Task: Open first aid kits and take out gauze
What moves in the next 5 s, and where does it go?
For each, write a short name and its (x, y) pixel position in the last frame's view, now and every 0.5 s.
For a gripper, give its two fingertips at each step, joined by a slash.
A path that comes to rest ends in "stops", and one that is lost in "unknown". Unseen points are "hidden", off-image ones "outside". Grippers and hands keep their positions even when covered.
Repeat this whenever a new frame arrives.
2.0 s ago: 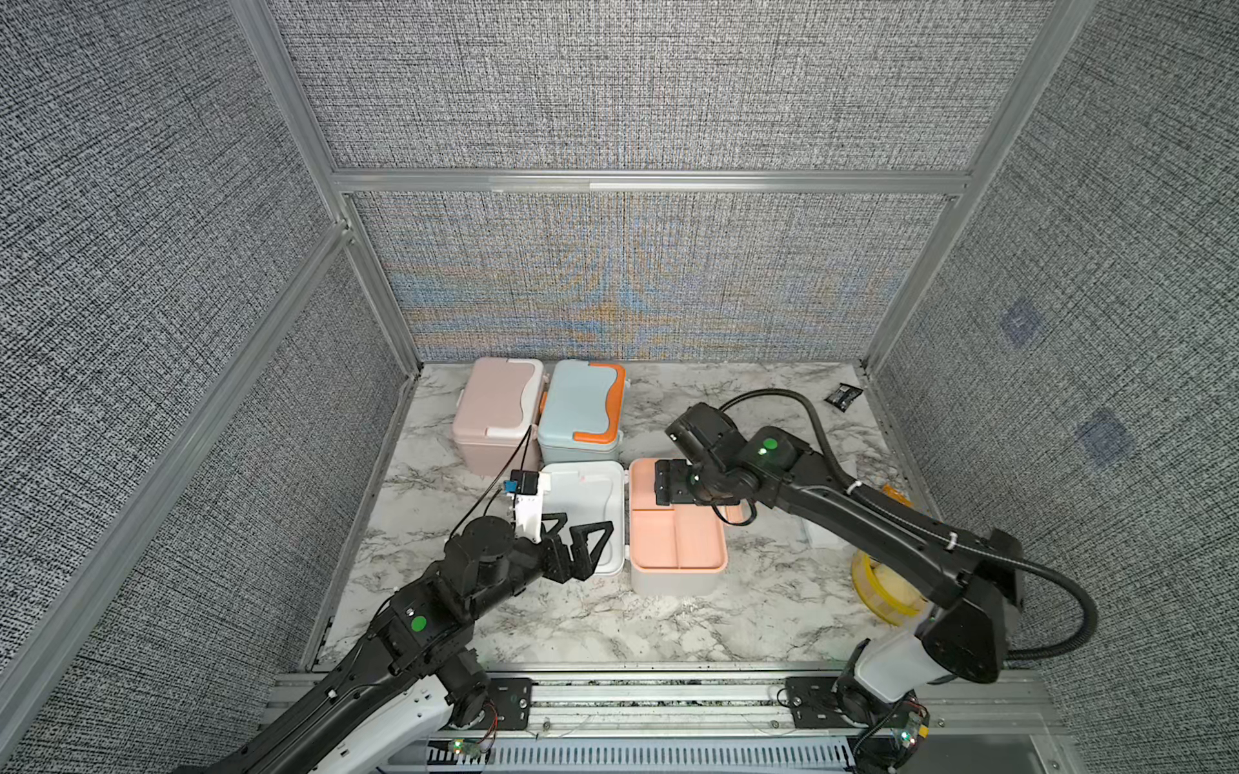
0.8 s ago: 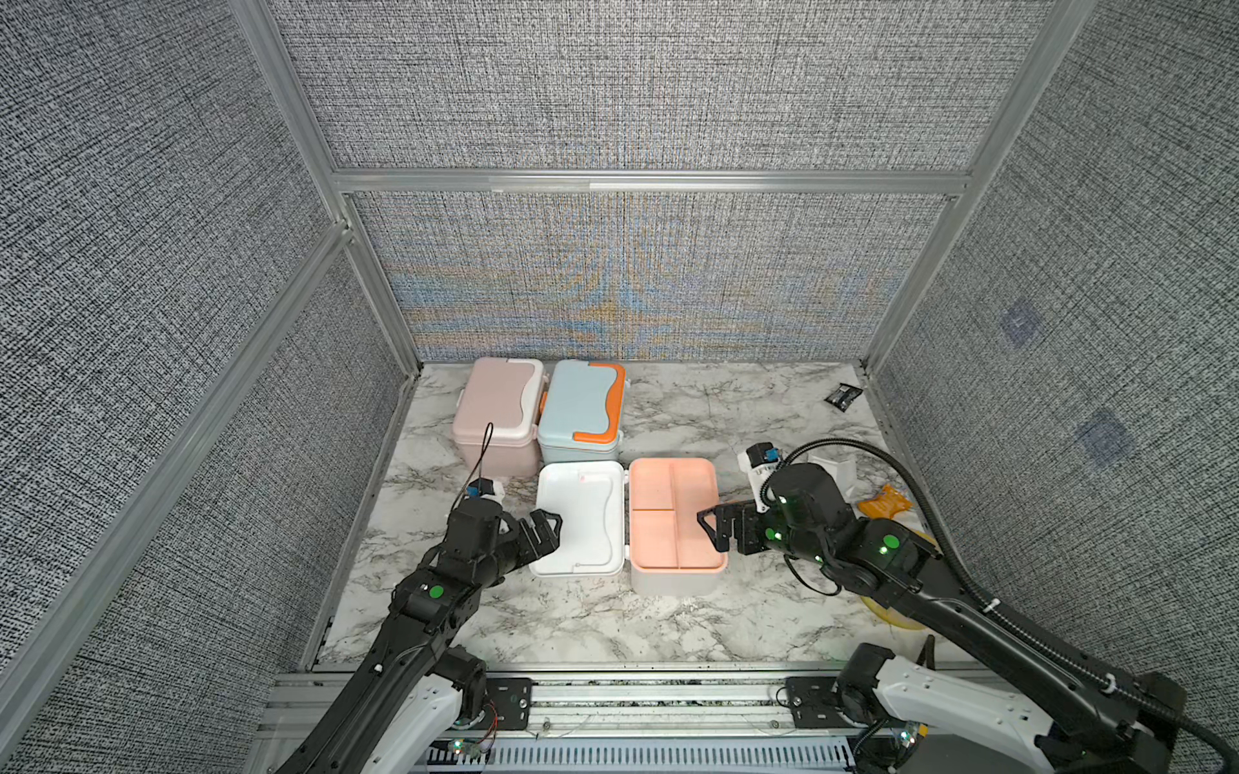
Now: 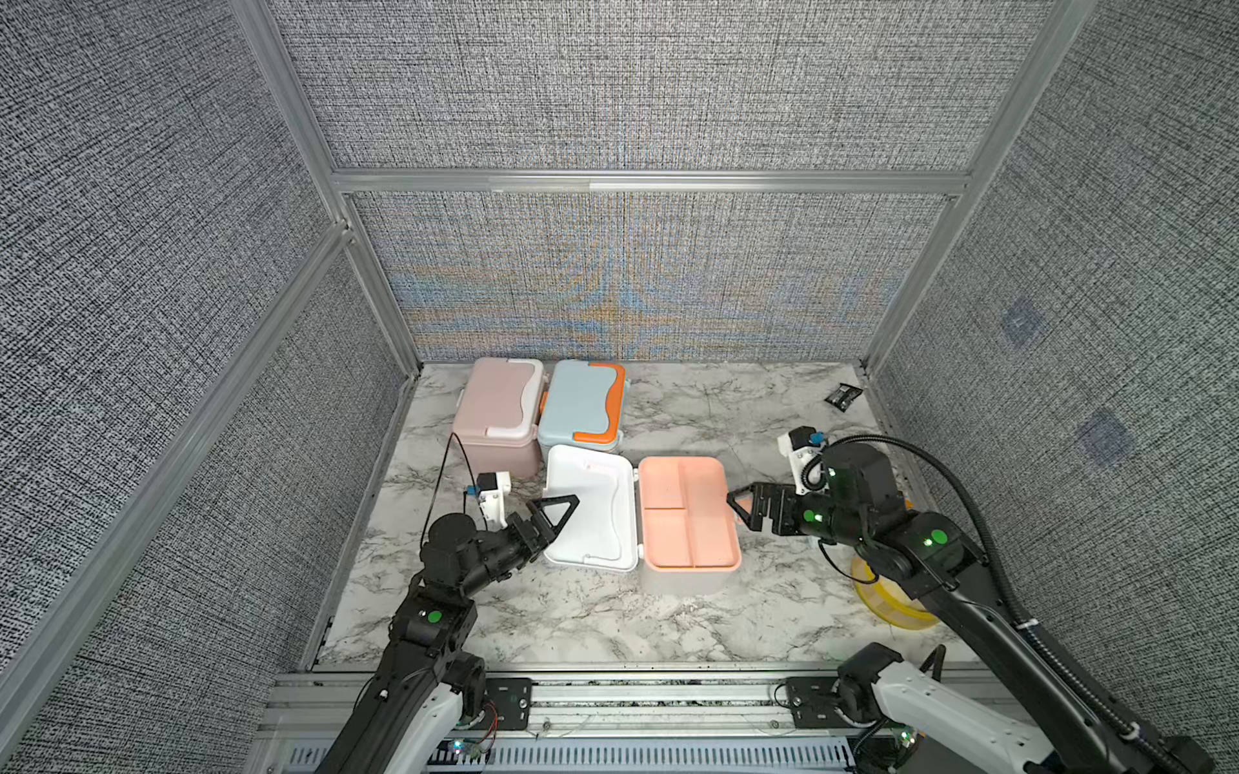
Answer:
white first aid kit with peach handle: (645, 519) (650, 517) (671, 518) (692, 520) (705, 521) (705, 523) (705, 524) (705, 524) (705, 524) (693, 526) (681, 526)
robot's left gripper: (560, 519)/(577, 500) (570, 505)/(585, 485) (614, 487)/(635, 471) (666, 474)/(694, 462) (692, 482)/(723, 473) (672, 484)/(706, 480) (661, 485)/(696, 483) (686, 479)/(726, 480) (717, 490)/(762, 494) (698, 492)/(743, 496) (674, 494)/(719, 497)
robot's right gripper: (728, 498)/(769, 499) (727, 497)/(766, 503) (738, 496)/(776, 505) (755, 494)/(792, 505) (759, 497)/(794, 509) (730, 495)/(750, 502) (697, 504)/(717, 507) (751, 489)/(788, 502) (752, 492)/(776, 515) (720, 496)/(737, 516) (704, 502)/(722, 521)

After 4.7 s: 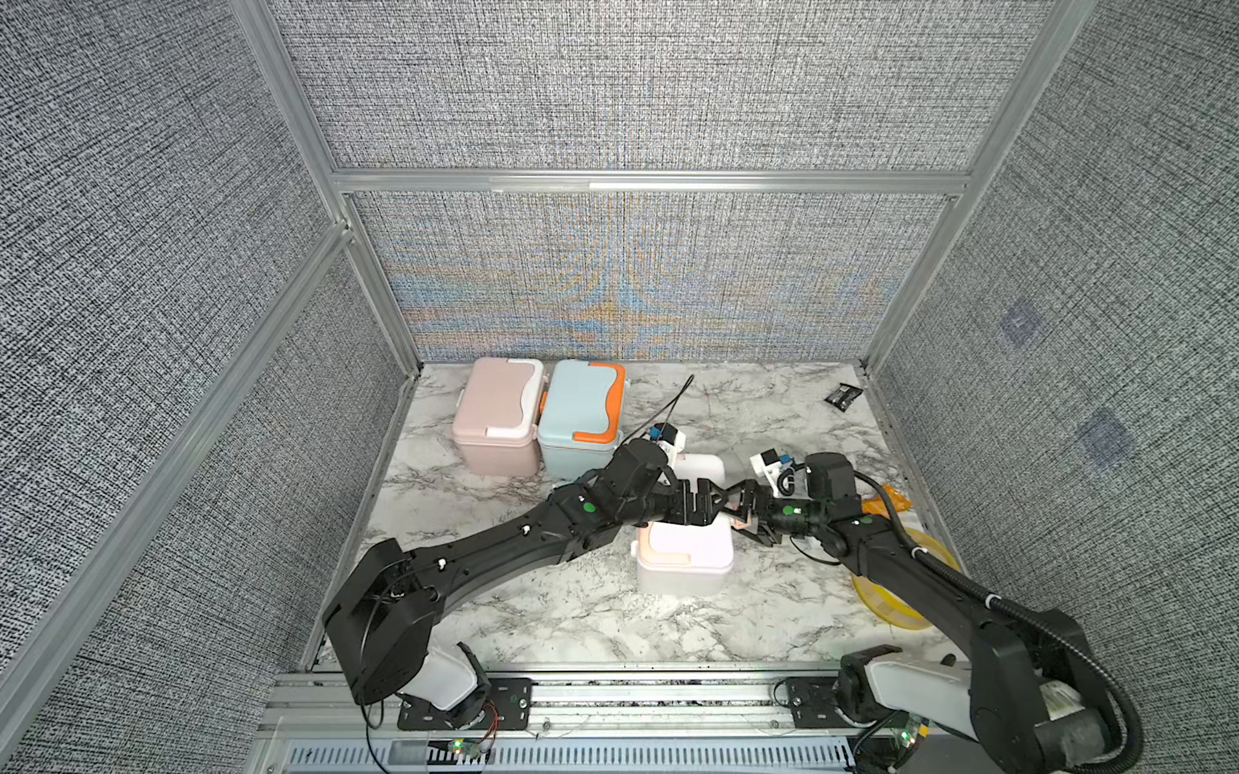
robot's left gripper: (682, 493)/(727, 497) (676, 495)/(721, 498) (680, 496)/(725, 499) (681, 496)/(726, 499) (683, 497)/(727, 500) (680, 497)/(724, 500) (674, 493)/(717, 496) (651, 481)/(696, 484) stops
robot's right gripper: (706, 502)/(723, 521) (712, 502)/(733, 521) (719, 503)/(740, 521) (715, 503)/(736, 521) (714, 503)/(735, 522) (713, 504)/(730, 519) (712, 502)/(726, 516) (733, 503)/(745, 513) stops

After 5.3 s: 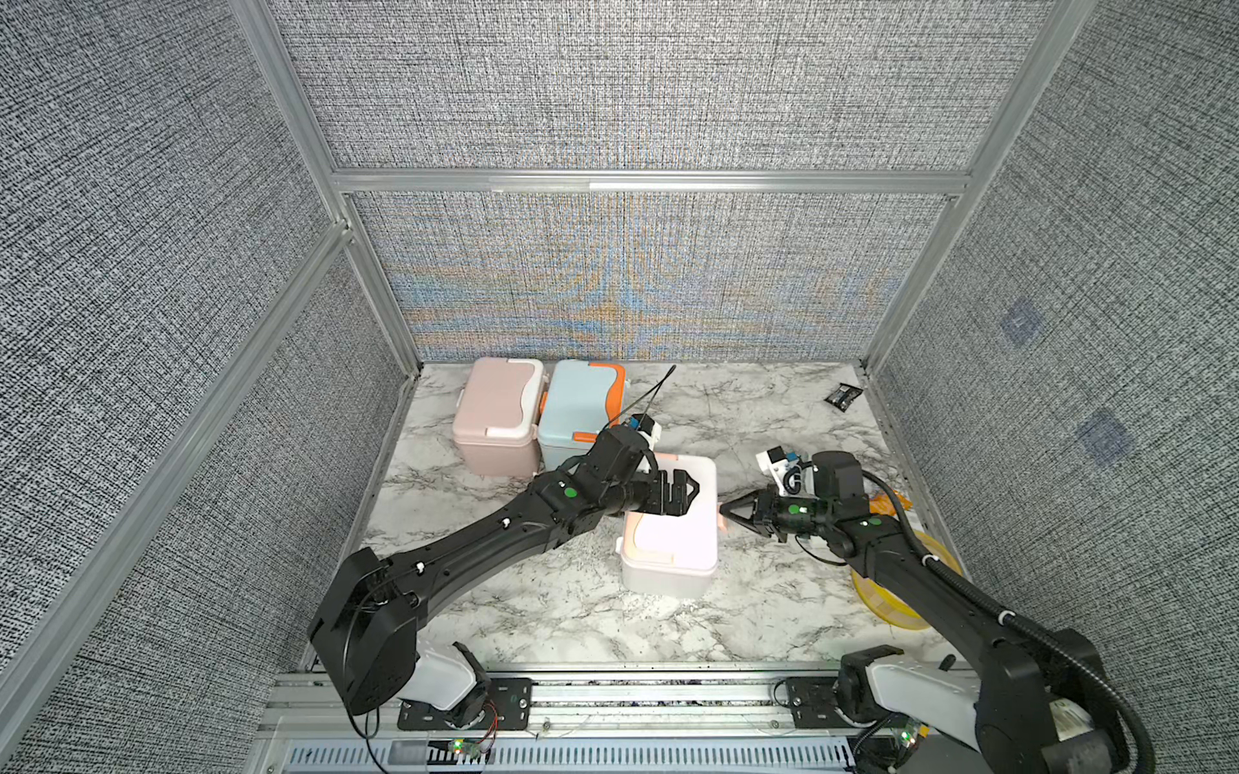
white first aid kit with peach handle: (670, 526) (669, 526) (668, 526) (668, 526) (668, 525) (667, 523) (685, 505) (724, 469) (738, 438) stops
robot's left gripper: (651, 484)/(697, 488) (651, 478)/(698, 483) (661, 485)/(708, 492) (674, 481)/(719, 488) (629, 486)/(678, 494) (597, 522)/(644, 526) (641, 507)/(685, 507) (693, 452)/(736, 453) (700, 416)/(741, 414) (690, 407)/(732, 403) (618, 359)/(663, 361)
robot's right gripper: (719, 509)/(720, 510) (728, 500)/(733, 504) (729, 516)/(729, 516) (717, 519)/(717, 519) (723, 516)/(751, 521) (688, 574)/(729, 552) (703, 549)/(753, 537) (733, 517)/(781, 518) (739, 476)/(783, 484) (749, 465)/(793, 476) (735, 492)/(774, 499)

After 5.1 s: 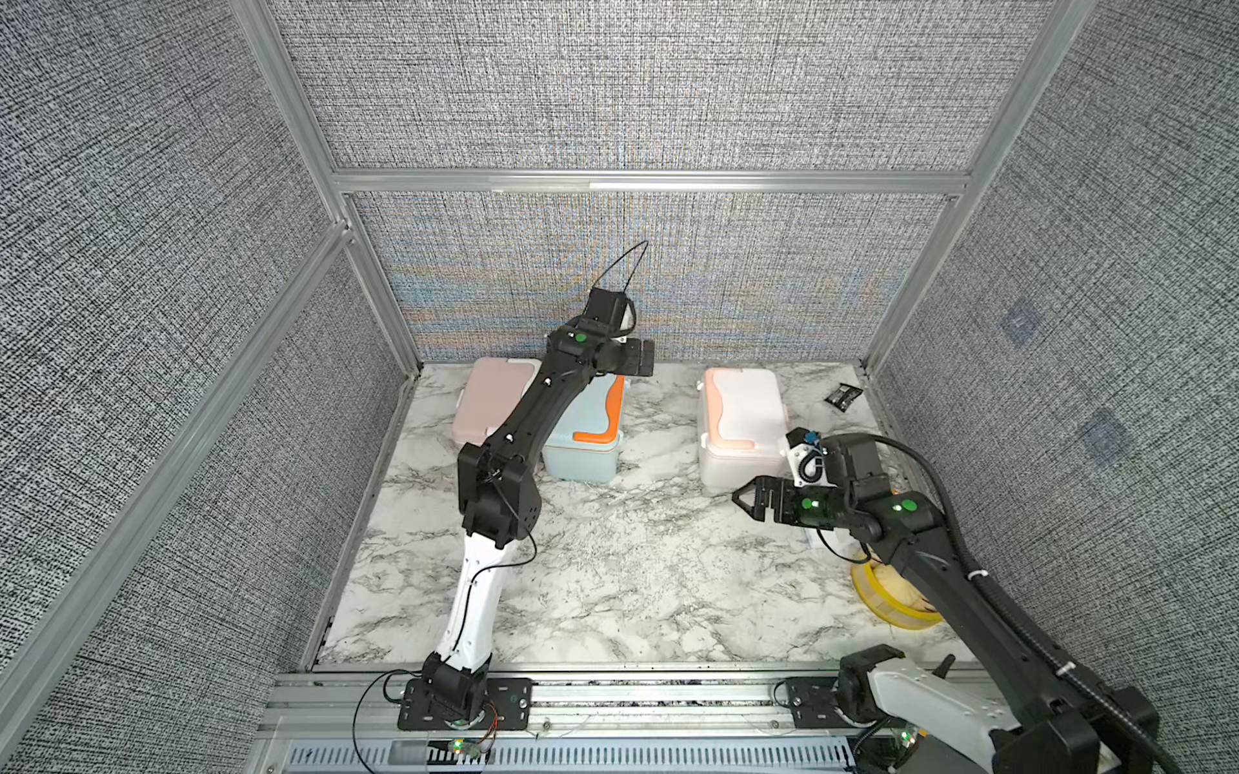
blue first aid kit with orange handle: (583, 418) (583, 422) (583, 432) (594, 457) (621, 493) (635, 505) (627, 501) (598, 505) (593, 507) (610, 506) (632, 504)
robot's left gripper: (607, 355)/(651, 357) (566, 356)/(609, 360) (558, 362)/(600, 362) (569, 401)/(611, 393) (602, 437)/(644, 430) (600, 460)/(642, 455) (580, 518)/(622, 514) (601, 547)/(640, 545) (549, 477)/(599, 476) (524, 464)/(575, 460) (560, 506)/(607, 501)
robot's right gripper: (734, 497)/(772, 503) (736, 513)/(774, 518) (734, 515)/(771, 520) (729, 518)/(765, 522) (706, 524)/(742, 526) (694, 513)/(728, 516) (646, 475)/(671, 481) (604, 457)/(636, 462) (638, 508)/(679, 499) (605, 560)/(649, 530) (635, 545)/(683, 522)

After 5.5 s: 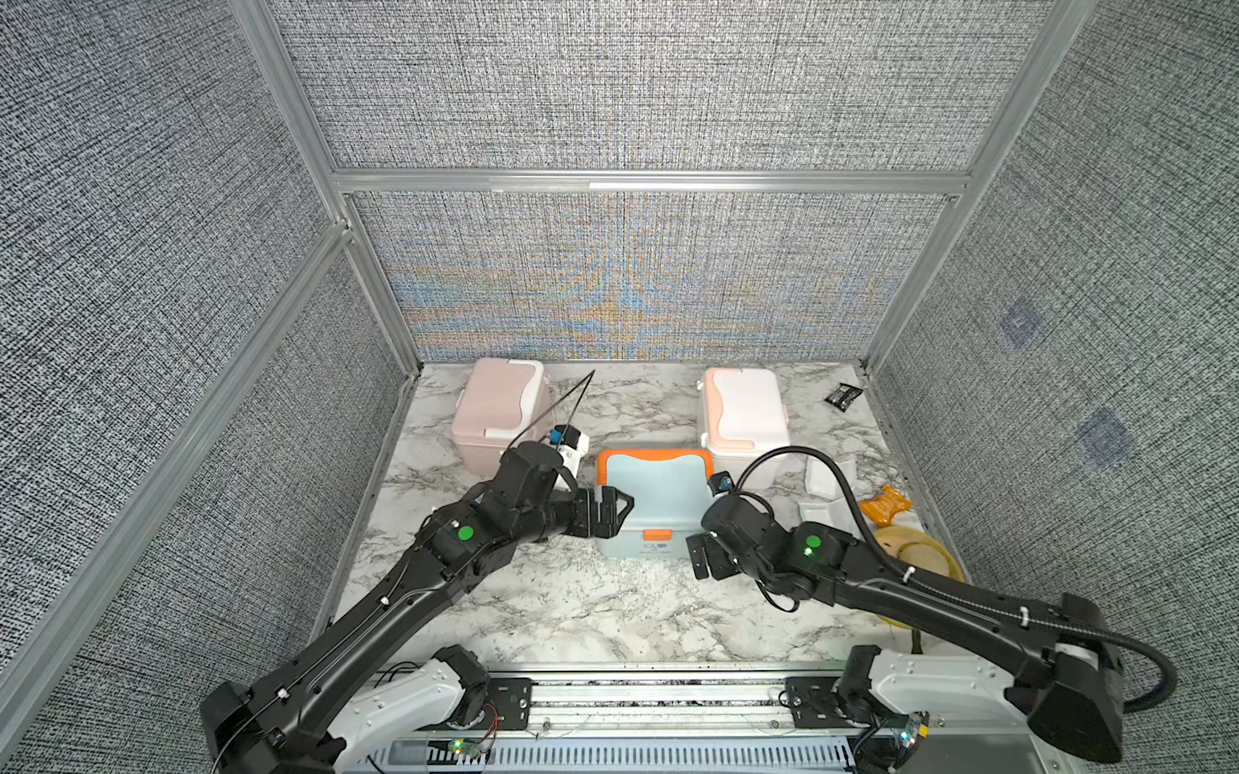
blue first aid kit with orange handle: (654, 503) (654, 503) (656, 513) (642, 531) (637, 534) (634, 534) (631, 533) (629, 532) (625, 530) (627, 531) (635, 536)
robot's left gripper: (583, 495)/(631, 500) (631, 404)/(677, 410) (625, 464)/(666, 468) (601, 517)/(644, 519) (590, 496)/(635, 500) (583, 498)/(633, 506) (585, 514)/(633, 520) (593, 513)/(640, 517) (587, 508)/(634, 510) (591, 506)/(637, 508) (599, 505)/(645, 506)
robot's right gripper: (691, 546)/(740, 530) (714, 562)/(740, 560) (694, 546)/(716, 549) (685, 526)/(708, 530) (696, 525)/(721, 529) (687, 530)/(710, 542) (671, 520)/(681, 534) (669, 518)/(676, 534) (666, 515)/(668, 526) (669, 518)/(672, 530) (679, 526)/(684, 539)

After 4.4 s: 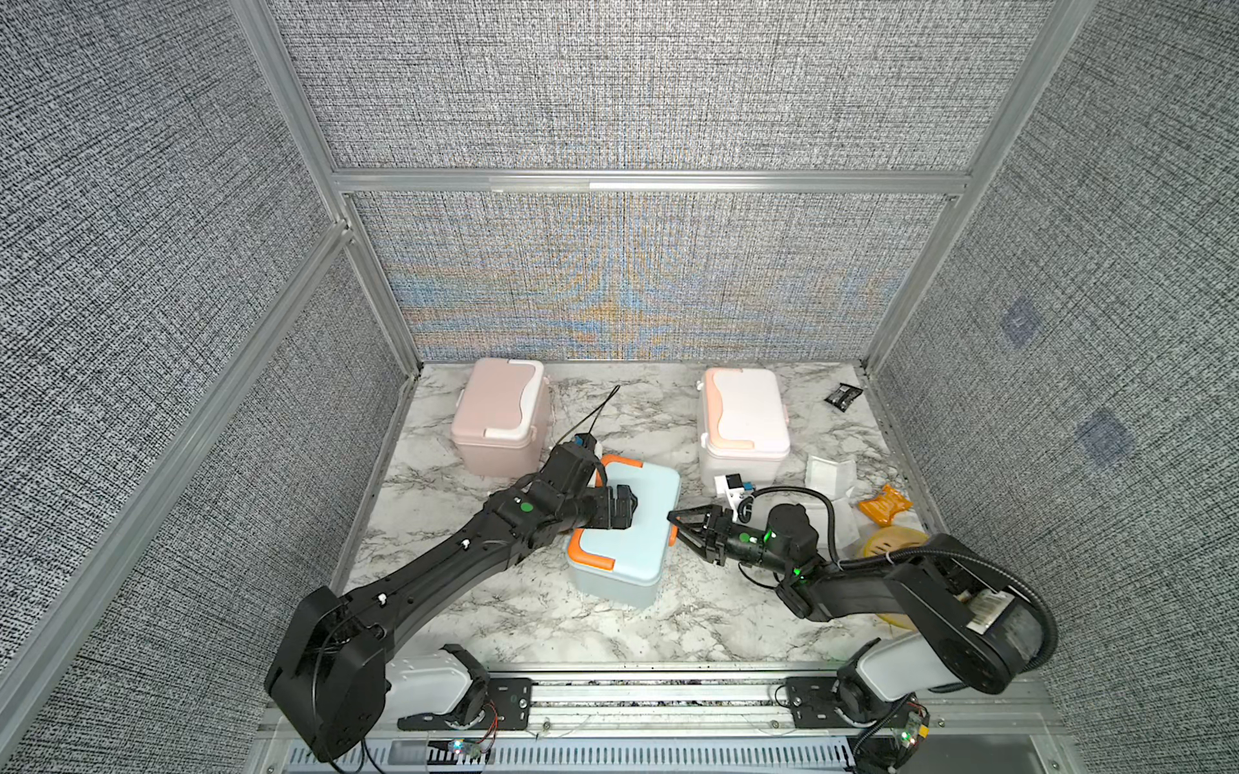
robot's left gripper: (589, 507)/(636, 508) (598, 506)/(644, 507) (601, 505)/(646, 507) (602, 505)/(648, 507) (592, 514)/(640, 516) (580, 525)/(628, 523) stops
robot's right gripper: (668, 516)/(670, 528) (676, 525)/(681, 537) (682, 529)/(687, 542) (692, 525)/(697, 540) (677, 517)/(691, 539) (653, 477)/(672, 497) (665, 515)/(691, 519) (683, 527)/(712, 530) (689, 524)/(714, 526) (659, 516)/(679, 519) (653, 518)/(672, 524)

